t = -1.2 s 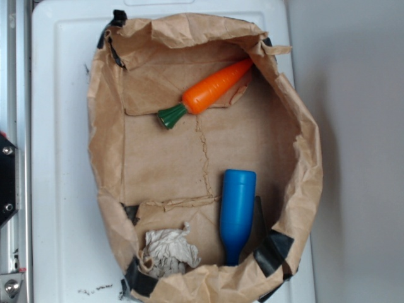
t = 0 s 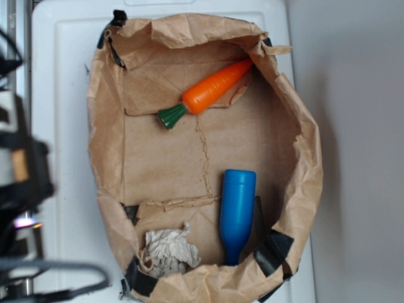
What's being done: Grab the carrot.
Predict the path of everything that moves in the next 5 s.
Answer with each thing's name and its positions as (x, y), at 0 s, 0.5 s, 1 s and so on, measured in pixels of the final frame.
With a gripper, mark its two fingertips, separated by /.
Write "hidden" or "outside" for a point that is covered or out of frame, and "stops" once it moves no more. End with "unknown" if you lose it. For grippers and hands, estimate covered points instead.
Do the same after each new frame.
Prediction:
orange toy carrot: (206, 92) (206, 92) (206, 92) (206, 92) (206, 92) (206, 92) hidden (136, 127) stops
blue plastic bottle: (237, 214) (237, 214) (237, 214) (237, 214) (237, 214) (237, 214) (238, 213) (232, 214) (225, 215) stops
black robot gripper: outside outside (206, 80)/(259, 80) (207, 84)/(260, 81) (206, 93)/(258, 80) (213, 105)/(260, 84) (229, 118)/(275, 95) (207, 112)/(256, 93) (161, 112)/(215, 98) (142, 114)/(197, 104) (151, 104)/(205, 98)

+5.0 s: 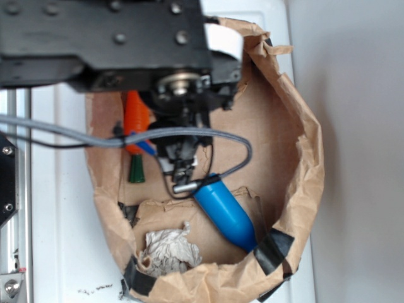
orange toy carrot: (136, 127) (136, 127) (136, 127) (136, 127) (136, 127) (136, 125) (157, 121) (170, 118) (172, 116) (168, 111) (162, 104)
black robot gripper: (151, 104)/(205, 98) (145, 108)/(199, 107) (136, 110)/(189, 114) (136, 107)/(185, 123) (136, 104)/(180, 133) (131, 105)/(169, 138) (150, 107)/(179, 133) (162, 110)/(185, 128) (165, 111)/(186, 125) (167, 105)/(188, 120) (170, 97)/(191, 114)

